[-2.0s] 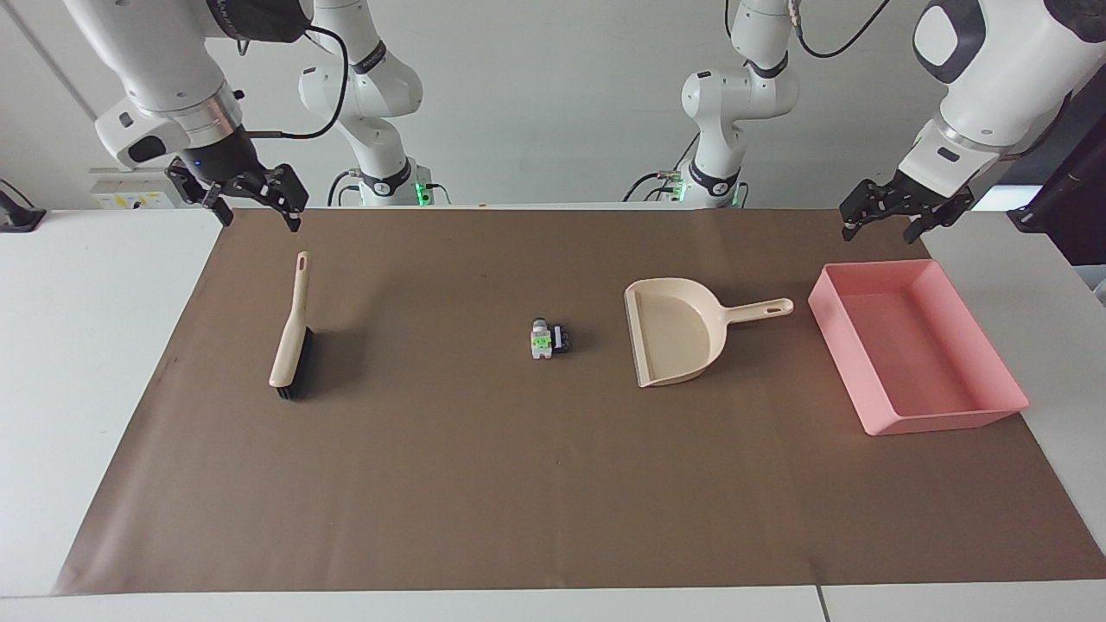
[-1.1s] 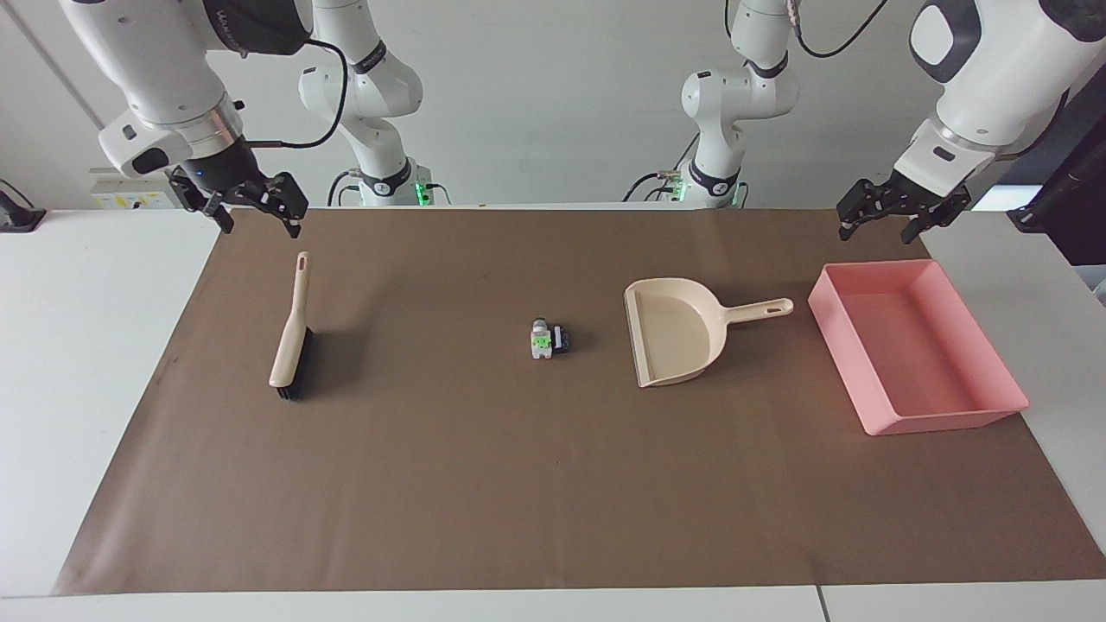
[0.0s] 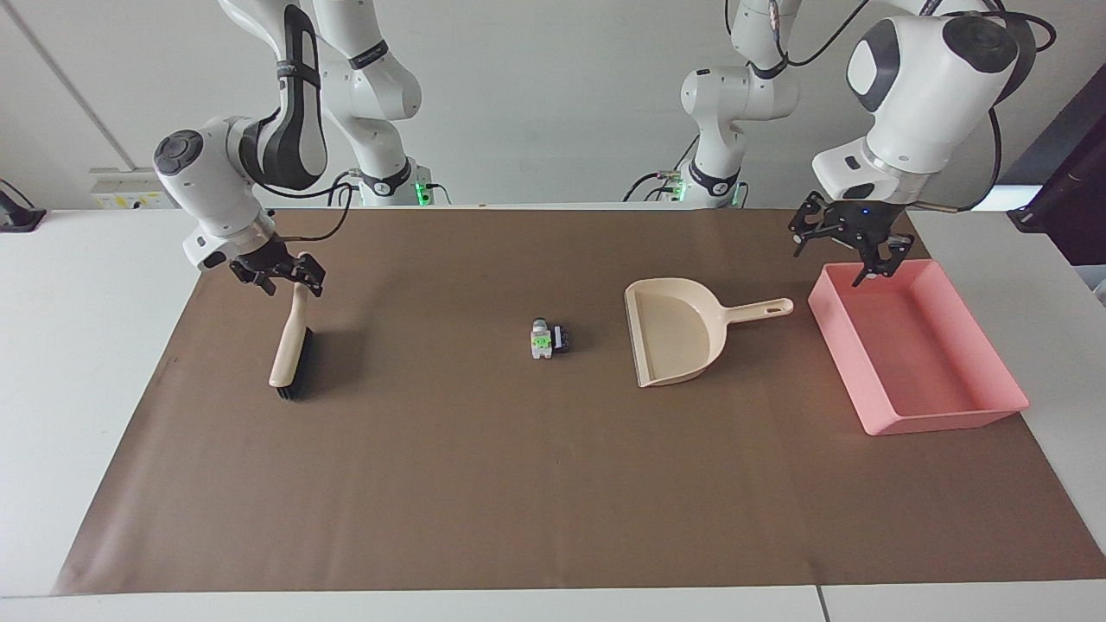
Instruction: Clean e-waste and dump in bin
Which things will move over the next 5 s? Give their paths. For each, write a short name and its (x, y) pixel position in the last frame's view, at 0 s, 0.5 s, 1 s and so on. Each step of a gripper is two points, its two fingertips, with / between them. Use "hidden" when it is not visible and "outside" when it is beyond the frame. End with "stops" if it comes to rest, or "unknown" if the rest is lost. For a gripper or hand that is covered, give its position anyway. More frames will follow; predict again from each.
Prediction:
beige hand brush: (294, 339) (294, 339) (294, 339) (292, 337) (339, 336) (417, 329) (485, 317) (520, 314) (585, 308) (612, 299) (544, 281)
beige dustpan: (684, 328) (684, 328) (684, 328) (684, 328) (684, 328) (683, 329) (680, 323) (646, 322) (638, 326) (634, 332) (645, 326)
grey and green switch component: (541, 339) (541, 339) (541, 339) (541, 339) (541, 339) (541, 339) (541, 339) (544, 338) (605, 324) (627, 327) (636, 323)
black electronic component: (560, 337) (560, 337) (560, 337) (560, 337) (560, 337) (560, 337) (560, 337) (562, 337) (621, 329) (653, 335) (665, 331)
robot's left gripper: (801, 255)/(855, 282) (785, 272)/(816, 311) (755, 295)/(773, 331) (740, 298)/(756, 333) (739, 300)/(753, 331) (742, 311)/(748, 323) (744, 303)/(748, 316) (706, 310)/(708, 324) (698, 312)/(700, 326) (695, 321)/(697, 335) (702, 322)/(704, 336)
robot's right gripper: (275, 293)/(319, 294) (282, 298)/(324, 297) (285, 299)/(318, 298) (298, 300)/(310, 299) (333, 286)/(346, 286) (418, 286)/(431, 285) (483, 277)/(495, 277) (512, 280)/(524, 279) (574, 282)/(585, 281) (604, 266)/(616, 263) (553, 236)/(566, 235)

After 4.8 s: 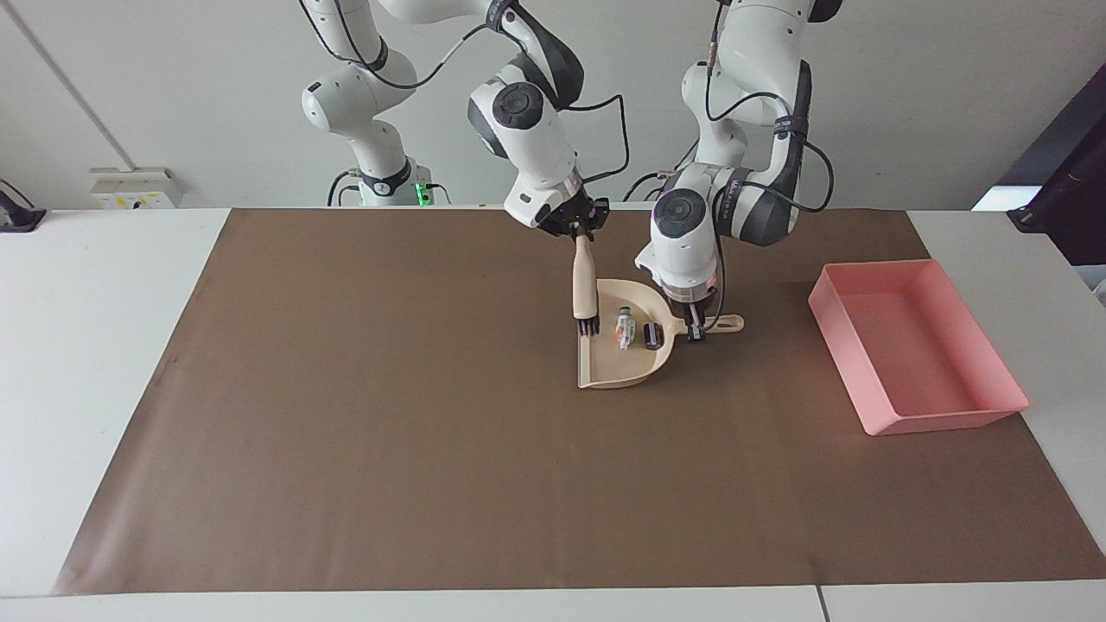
beige hand brush: (584, 278) (456, 288) (327, 315) (297, 329) (306, 330) stops
beige dustpan: (633, 332) (674, 314) (785, 303) (895, 295) (948, 306) (963, 314) (984, 313) (1007, 298) (1007, 288) (966, 284) (854, 298)
grey and green switch component: (624, 328) (665, 312) (775, 299) (886, 290) (935, 299) hidden hidden (855, 333) (855, 333) (855, 333) hidden
black electronic component: (653, 335) (694, 322) (806, 307) (918, 294) (961, 303) (904, 328) (874, 341) (878, 340) (871, 342) (871, 342) hidden
robot's left gripper: (694, 324)/(696, 338) (735, 313)/(738, 328) (862, 292)/(868, 307) (965, 269)/(976, 283) (1032, 270)/(1045, 284) (1036, 276)/(1051, 288) (1057, 251)/(1073, 263) (1087, 219)/(1103, 233) (1086, 205)/(1102, 220) (1042, 212)/(1055, 227) (928, 250)/(937, 266)
robot's right gripper: (578, 241)/(590, 239) (462, 243)/(475, 243) (315, 265)/(328, 264) (301, 285)/(313, 285) (307, 289)/(319, 288) (310, 292)/(322, 291) (310, 293)/(322, 292) (296, 292)/(329, 289) (238, 286)/(293, 283) (197, 223)/(257, 232) (194, 223)/(255, 232)

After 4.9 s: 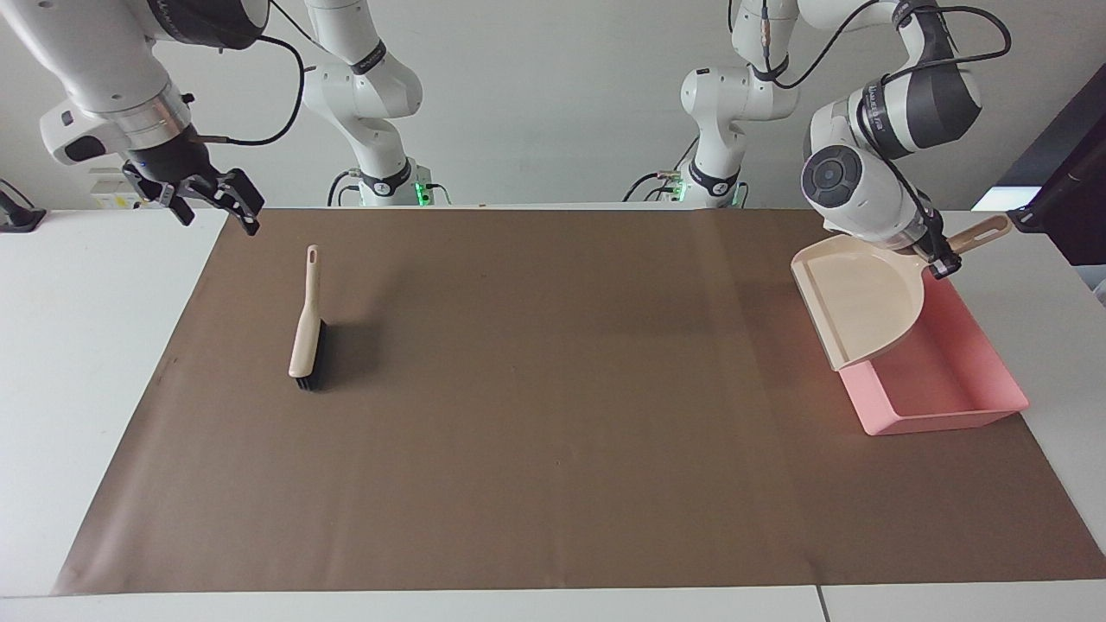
beige dustpan: (869, 295) (786, 311) (718, 323) (694, 324) (688, 327) (703, 332) stops
robot's left gripper: (945, 245)/(955, 261) (842, 286)/(846, 301) (786, 310)/(787, 324) (747, 322)/(747, 337) (757, 321)/(758, 336) (766, 318)/(770, 332) (758, 314)/(762, 329) (767, 299)/(781, 330) (824, 271)/(870, 297) (839, 275)/(896, 282) (862, 254)/(919, 252)

